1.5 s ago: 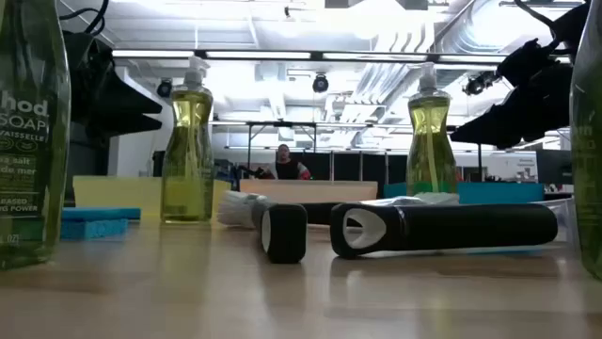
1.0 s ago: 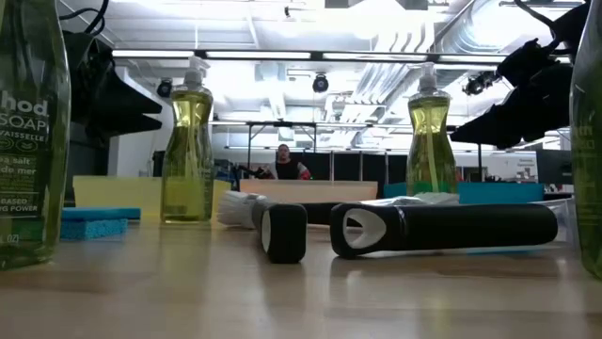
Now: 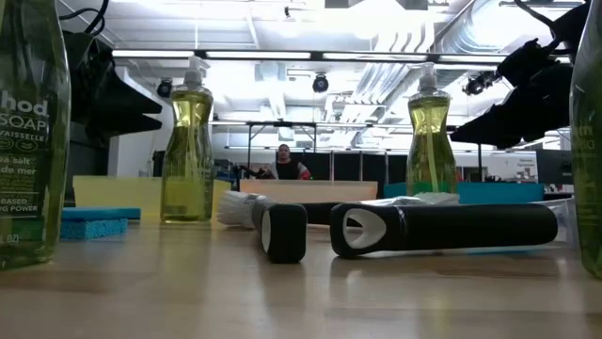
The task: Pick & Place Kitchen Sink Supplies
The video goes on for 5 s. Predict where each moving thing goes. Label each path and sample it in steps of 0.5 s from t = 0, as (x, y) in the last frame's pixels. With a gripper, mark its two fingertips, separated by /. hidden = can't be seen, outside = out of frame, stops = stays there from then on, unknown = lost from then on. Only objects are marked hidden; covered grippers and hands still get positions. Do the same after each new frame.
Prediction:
robot's right gripper: (456, 132)/(450, 137) (456, 132)/(450, 137) (456, 132)/(450, 137) (456, 133)/(450, 136) (455, 124)/(452, 140) (467, 153)/(464, 166) (465, 138)/(462, 147) (460, 122)/(466, 131) (446, 106)/(452, 121) (428, 97)/(436, 106) (407, 101)/(419, 108)

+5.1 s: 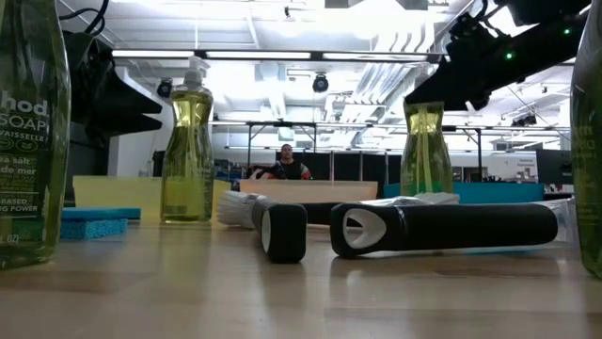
yellow dish soap pump bottle: (426, 146) (426, 146) (426, 146) (427, 145) (429, 136) (422, 94) (380, 84) (346, 112) (340, 144) (341, 159) (344, 162)
robot's right gripper: (404, 102)/(415, 109) (401, 98)/(412, 105) (403, 102)/(414, 110) (405, 106)/(415, 113) (409, 99)/(418, 104) (400, 48)/(413, 58) (360, 41)/(375, 49) (327, 75)/(344, 79) (325, 108)/(344, 109) (325, 125)/(345, 126) (326, 129)/(346, 129)

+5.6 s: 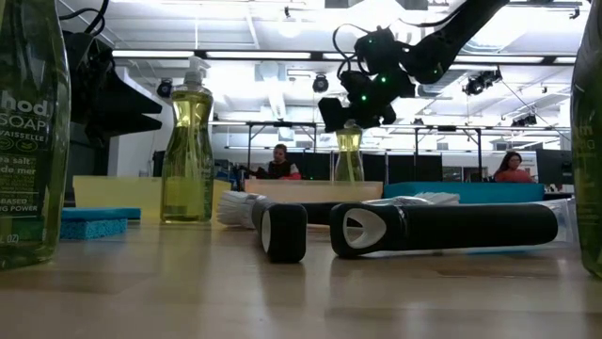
yellow dish soap pump bottle: (591, 137) (591, 137) (591, 137) (591, 137) (591, 137) (591, 137) (591, 137) (591, 137) (570, 111) (494, 83) (390, 63)
robot's right gripper: (327, 130)/(349, 128) (335, 118)/(359, 117) (346, 82)/(365, 89) (454, 26)/(444, 53) outside/(581, 49) outside outside outside outside outside outside/(362, 9)

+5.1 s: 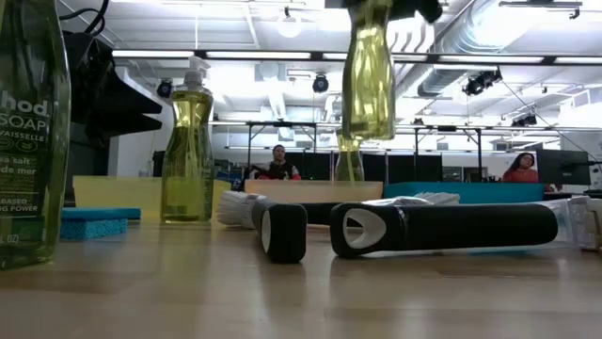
yellow dish soap pump bottle: (369, 59) (359, 100) (356, 130) (356, 153) (359, 155) (357, 156) stops
robot's right gripper: (345, 13)/(362, 29) (343, 72)/(367, 79) (342, 98)/(367, 104) (342, 115)/(367, 121) (346, 119)/(371, 123) (342, 128)/(368, 132) (339, 129)/(366, 132) (336, 122)/(362, 125) (340, 119)/(366, 122) (334, 118)/(361, 122) (337, 117)/(369, 118)

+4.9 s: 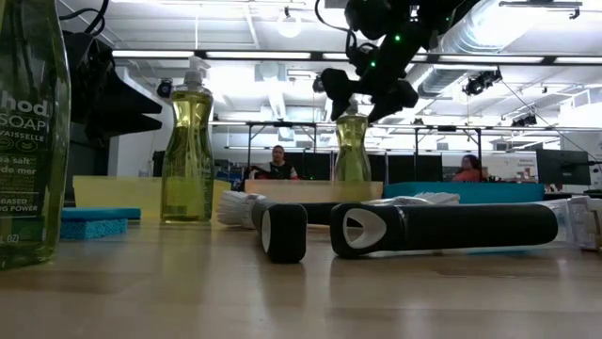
black-handled dish brush: (369, 210) (369, 210) (369, 210) (369, 210) (369, 210) (369, 210) (370, 210) (372, 210) (405, 186) (456, 146) (496, 115)
robot's right gripper: (335, 118)/(367, 121) (347, 100)/(379, 103) (362, 74)/(390, 83) (368, 97)/(376, 114) (366, 154)/(380, 170) (334, 199)/(352, 203) (341, 212)/(356, 212) (364, 219)/(372, 219) (378, 221)/(382, 222) (428, 160)/(430, 165) (509, 117)/(512, 119)

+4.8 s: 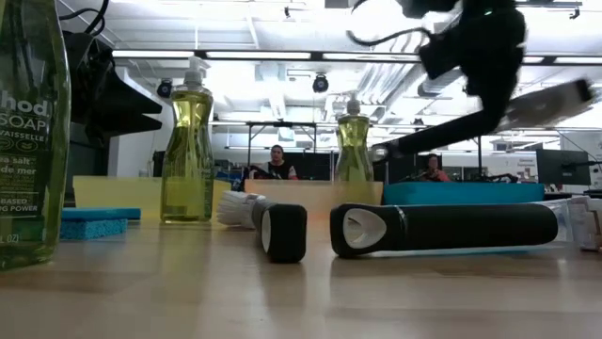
black-handled dish brush: (487, 121) (503, 112) (478, 140) (467, 159) hidden hidden hidden hidden hidden hidden hidden
robot's right gripper: (495, 127)/(495, 130) (503, 120)/(509, 120) (487, 146)/(488, 144) (472, 164)/(468, 160) (474, 173)/(470, 169) (485, 156)/(494, 148) (502, 112)/(524, 114) (526, 106)/(564, 103) (600, 125)/outside outside outside

